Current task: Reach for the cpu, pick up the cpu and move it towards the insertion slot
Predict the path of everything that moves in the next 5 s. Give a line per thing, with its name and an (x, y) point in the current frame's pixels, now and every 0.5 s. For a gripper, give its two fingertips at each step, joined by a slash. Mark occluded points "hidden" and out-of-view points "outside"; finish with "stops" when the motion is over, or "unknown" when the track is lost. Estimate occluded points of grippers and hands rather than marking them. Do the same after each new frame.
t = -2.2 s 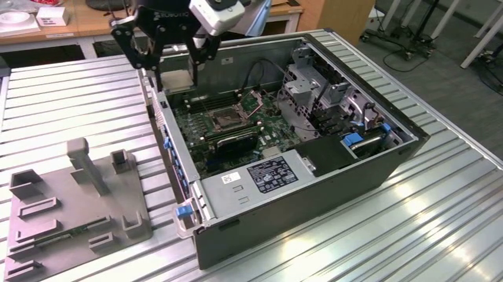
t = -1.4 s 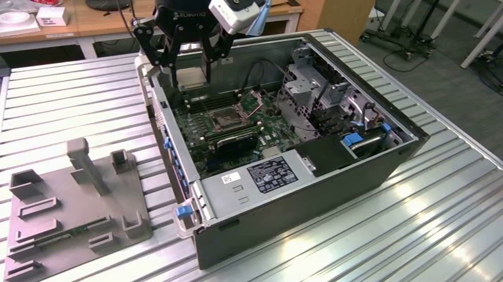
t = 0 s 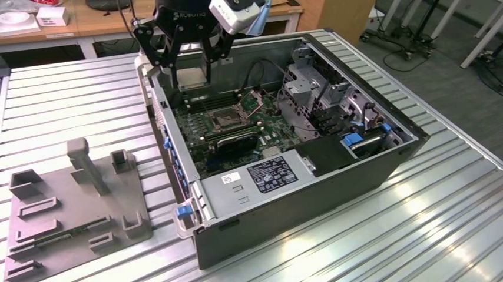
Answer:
silver square CPU: (191, 78) (194, 77) (198, 76) (202, 75) (208, 74) (213, 73) (217, 73) (219, 72) (222, 71) (224, 70) (226, 69)
gripper: (175, 87)/(208, 82) (179, 86)/(211, 81) (183, 85)/(214, 81) (187, 84)/(218, 80) (194, 83)/(224, 78) (198, 82)/(229, 77) (203, 81)/(232, 77) (205, 80)/(235, 76) (208, 80)/(237, 76) (211, 79)/(239, 75) (212, 77)/(240, 73)

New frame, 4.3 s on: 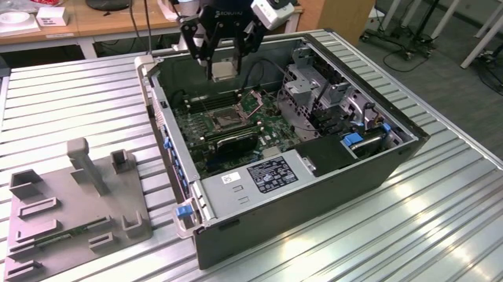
silver square CPU: (223, 70) (225, 69) (227, 68) (228, 67) (229, 67) (230, 66) (231, 65) (231, 64) (232, 63) stops
gripper: (210, 79)/(238, 75) (212, 78)/(240, 74) (213, 77)/(241, 72) (215, 76)/(242, 71) (216, 75)/(243, 70) (216, 75)/(243, 69) (217, 74)/(244, 69) (218, 73)/(245, 68) (219, 72)/(245, 66) stops

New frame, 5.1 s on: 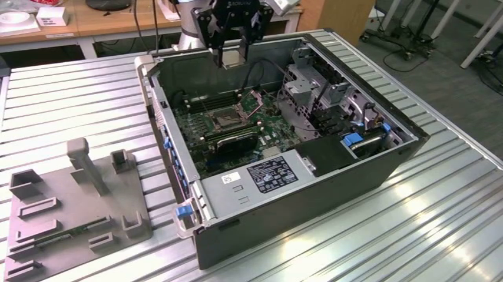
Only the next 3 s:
silver square CPU: (233, 59) (233, 58) (233, 57) (233, 55) (233, 53) (233, 50) (233, 48)
gripper: (220, 67)/(245, 62) (220, 67)/(245, 61) (220, 66)/(245, 60) (220, 63)/(245, 59) (221, 61)/(245, 57) (221, 58)/(245, 54) (221, 55)/(245, 51)

